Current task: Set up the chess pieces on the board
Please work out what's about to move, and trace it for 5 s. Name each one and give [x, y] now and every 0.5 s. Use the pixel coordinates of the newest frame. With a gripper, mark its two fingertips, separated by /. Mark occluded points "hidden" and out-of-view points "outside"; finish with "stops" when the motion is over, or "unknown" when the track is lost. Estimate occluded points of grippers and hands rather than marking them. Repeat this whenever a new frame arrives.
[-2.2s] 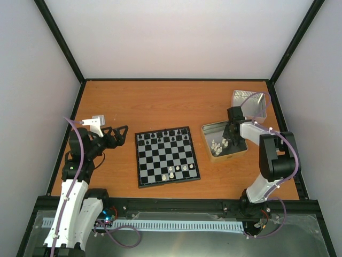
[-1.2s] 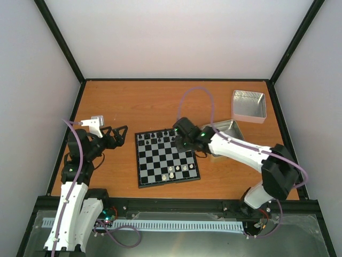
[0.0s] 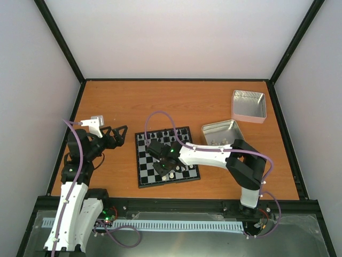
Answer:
robot's right gripper: [161, 169]/[163, 167] [165, 153]/[168, 152] [219, 131]/[226, 132] [223, 139]/[228, 140] [222, 138]/[226, 139] [222, 138]/[226, 139] [222, 139]/[225, 139] [204, 125]/[207, 125] [172, 152]/[175, 151] [152, 174]/[155, 172] [149, 181]/[151, 178]

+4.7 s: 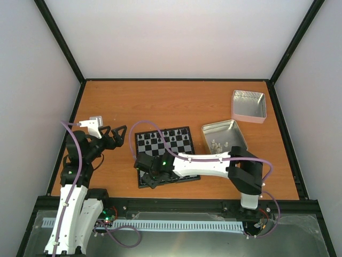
robot's left gripper: [110, 127]/[126, 127] [110, 127]/[126, 127] [109, 127]/[125, 127] [102, 129]/[120, 126] [102, 130]/[120, 126] [102, 130]/[120, 126] [102, 130]/[120, 126] [102, 130]/[120, 126] [96, 132]/[114, 126] [93, 133]/[111, 126] [90, 134]/[109, 126]
robot's right gripper: [149, 179]/[151, 176] [149, 180]/[152, 177] [148, 180]/[152, 175] [151, 162]/[159, 157] [214, 132]/[222, 134] [226, 140]/[232, 142] [227, 143]/[228, 143] [207, 127]/[209, 127] [153, 161]/[154, 160] [140, 176]/[141, 175] [143, 180]/[144, 178]

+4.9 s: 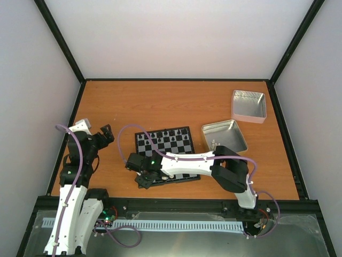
white pawn: [213, 142] [213, 142] hidden hidden hidden hidden hidden hidden hidden hidden [157, 171]
robot's right gripper: [143, 179]/[144, 178] [141, 179]/[144, 175] [177, 136]/[183, 135] [217, 137]/[224, 138] [212, 139]/[216, 139] [213, 140]/[214, 140] [210, 133]/[211, 133] [174, 148]/[175, 148] [156, 168]/[156, 167] [156, 171]/[158, 169] [159, 153]/[165, 150]

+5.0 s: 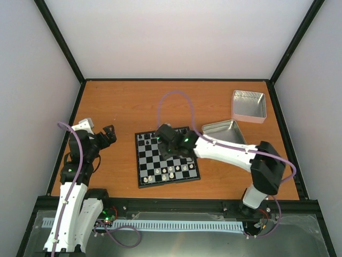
white pawn: hidden [215, 145] hidden hidden hidden hidden hidden hidden hidden [150, 172] [150, 172]
robot's right gripper: [163, 149]/[168, 146] [216, 135]/[220, 136] [216, 141]/[219, 141] [215, 143]/[217, 143] [217, 139]/[218, 139] [178, 138]/[179, 138] [149, 163]/[150, 162] [151, 172]/[152, 170] [149, 171]/[150, 170] [147, 168]/[151, 164] [197, 129]/[203, 129]

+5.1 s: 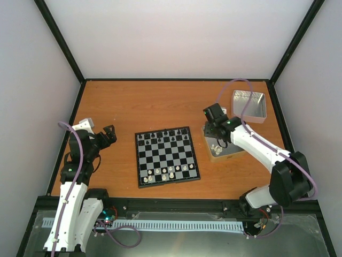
white pawn: [219, 145] hidden hidden hidden hidden hidden hidden hidden [144, 173] stops
robot's right gripper: [210, 130]/[216, 130] [218, 140]/[223, 141] [219, 142]/[222, 142] [220, 142]/[221, 143] [210, 126]/[211, 126] [153, 153]/[154, 153] [142, 170]/[143, 169] [142, 173]/[143, 172] [140, 168]/[144, 164] [197, 128]/[203, 128] [218, 140]/[225, 141]

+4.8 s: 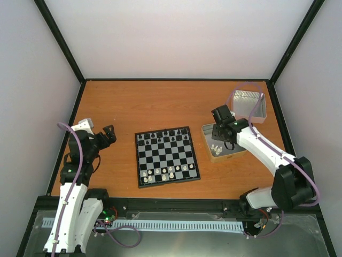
robot's right gripper: [218, 134]/[225, 135] [220, 147]/[224, 147] [220, 146]/[223, 146] [221, 144]/[222, 144] [216, 134]/[217, 134] [186, 152]/[187, 152] [182, 168]/[182, 168] [181, 170]/[186, 168] [182, 171]/[186, 169] [179, 172]/[181, 171] [176, 172]/[181, 169]

